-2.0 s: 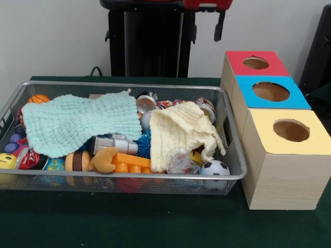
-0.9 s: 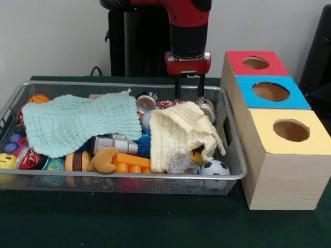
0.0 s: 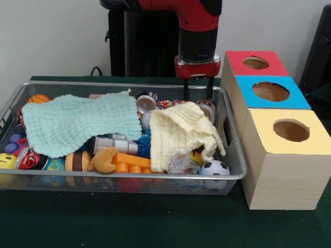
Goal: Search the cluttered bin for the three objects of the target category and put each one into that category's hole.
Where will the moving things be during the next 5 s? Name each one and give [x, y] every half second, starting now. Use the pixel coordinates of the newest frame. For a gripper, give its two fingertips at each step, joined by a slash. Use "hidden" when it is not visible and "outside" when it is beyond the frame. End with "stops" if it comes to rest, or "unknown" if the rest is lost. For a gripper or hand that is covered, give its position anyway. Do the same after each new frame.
gripper: [204, 98]/[188, 100] [210, 75]/[193, 77] [206, 33]/[188, 35] [209, 17]/[192, 19] [225, 19]/[209, 22] [232, 44]/[215, 47] [228, 79]/[210, 82] [228, 118]/[209, 121] [232, 131]/[214, 135] [233, 138]/[214, 141] [232, 137]/[213, 141]

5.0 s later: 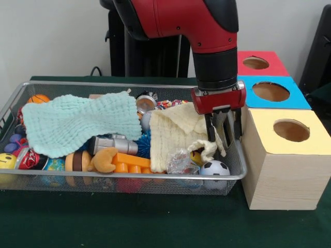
gripper: [232, 137]/[214, 141] [202, 139]/[183, 142] [171, 142]/[152, 145] [172, 144]/[152, 146] [179, 133]/[160, 136] [187, 119]/[169, 123] [189, 116]/[172, 119] [197, 117]/[179, 121] [200, 127]/[182, 131] [201, 146]/[181, 150] [201, 161]/[182, 165]

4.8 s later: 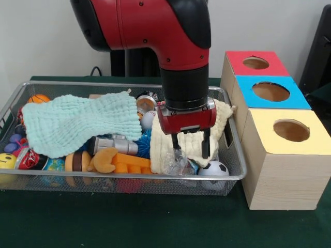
crushed clear plastic bottle: [180, 167] [180, 167] [179, 167] [177, 166] [176, 165] [175, 164] [172, 165] [167, 165] [163, 165] [165, 165] [170, 164]
gripper: [200, 157]/[180, 161] [200, 165]/[180, 169] [198, 165]/[178, 169] [196, 166]/[176, 170] [196, 160]/[176, 164] [198, 149]/[177, 152] [194, 152]/[172, 154] [189, 156]/[166, 157] [185, 158]/[163, 159] [180, 157]/[167, 158] [173, 158]/[173, 158]

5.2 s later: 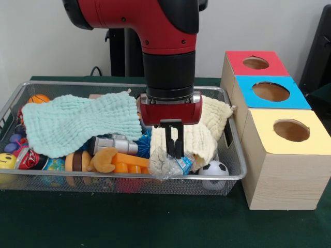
crushed clear plastic bottle: [172, 164] [171, 164] [169, 163] [169, 163] [169, 163] [169, 163] [169, 163] [169, 163] [169, 163] [169, 163] [163, 163]
gripper: [172, 158]/[172, 158] [170, 157]/[170, 157] [170, 142]/[170, 142] [180, 118]/[180, 118] [185, 114]/[185, 114] [189, 121]/[167, 120] [187, 123]/[167, 123] [188, 120]/[167, 118] [190, 126]/[169, 122] [188, 152]/[167, 146] [181, 163]/[164, 154]

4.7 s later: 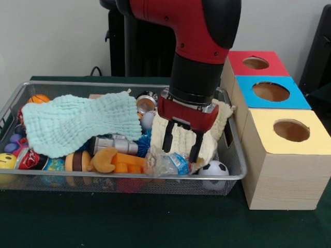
crushed clear plastic bottle: [169, 163] [159, 163] [157, 163] [153, 163] [149, 163] [148, 163] [150, 161] [155, 151] [168, 134] [188, 120] [213, 109]
gripper: [185, 158]/[166, 151] [178, 165]/[161, 156] [176, 169]/[158, 160] [170, 171]/[153, 162] [159, 169]/[151, 164] [159, 169]/[151, 164] [160, 168]/[152, 163] [164, 158]/[155, 153] [175, 139]/[166, 135] [194, 125]/[184, 121] [224, 112]/[214, 109]

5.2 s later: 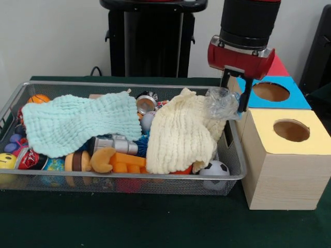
crushed clear plastic bottle: [223, 104] [246, 97] [275, 88] [281, 87] [269, 89] [247, 87] [249, 87] [261, 81] [272, 73] [269, 76] hidden
gripper: [233, 108]/[222, 105] [253, 101]/[243, 98] [285, 90]/[274, 88] [291, 90]/[280, 87] [277, 91]/[267, 88] [253, 89]/[244, 86] [255, 89]/[246, 85] [269, 81]/[260, 79] [278, 75]/[269, 73] [278, 78]/[267, 75] [274, 80]/[255, 75]

